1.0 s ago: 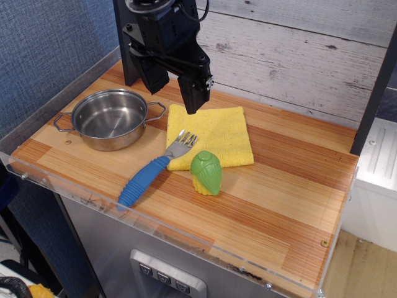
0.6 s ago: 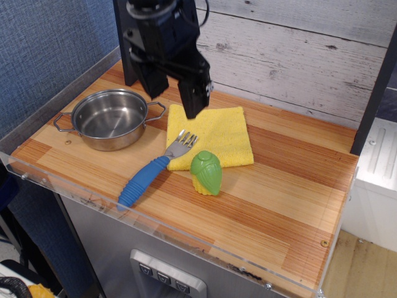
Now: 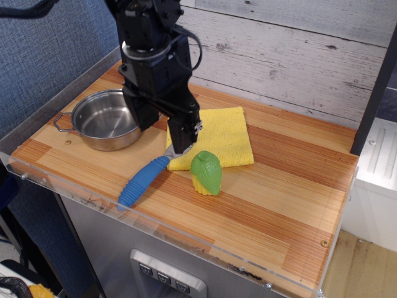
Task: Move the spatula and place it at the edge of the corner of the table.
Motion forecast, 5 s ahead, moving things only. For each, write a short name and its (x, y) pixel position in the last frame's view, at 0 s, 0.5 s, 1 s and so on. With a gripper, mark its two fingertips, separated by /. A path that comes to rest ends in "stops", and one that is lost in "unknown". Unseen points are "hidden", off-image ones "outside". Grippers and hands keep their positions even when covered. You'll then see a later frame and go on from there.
blue-handled fork: (156, 169) (156, 169) (156, 169) (156, 169) (156, 169) (156, 156) (159, 127) (213, 135) (267, 144) (281, 192) (300, 223)
black robot gripper: (146, 128)/(181, 152) (129, 147)/(162, 171) (118, 166)/(150, 190) (119, 174)/(152, 198) (125, 183)/(150, 202) (127, 171)/(148, 187) (132, 144)/(151, 157) (182, 154)/(202, 169) (232, 164)/(252, 180) (247, 213)/(269, 231) (272, 243)/(300, 261)

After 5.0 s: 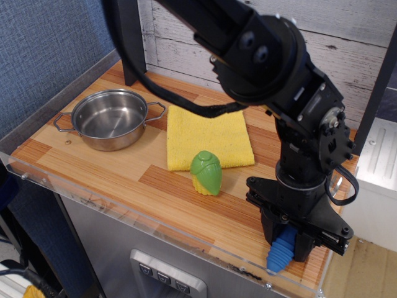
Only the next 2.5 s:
black robot gripper: (272, 243)/(300, 261) (266, 242)/(309, 267) (262, 235)/(313, 264) (255, 172)/(310, 197) (218, 91)/(274, 117) (217, 91)/(272, 116)

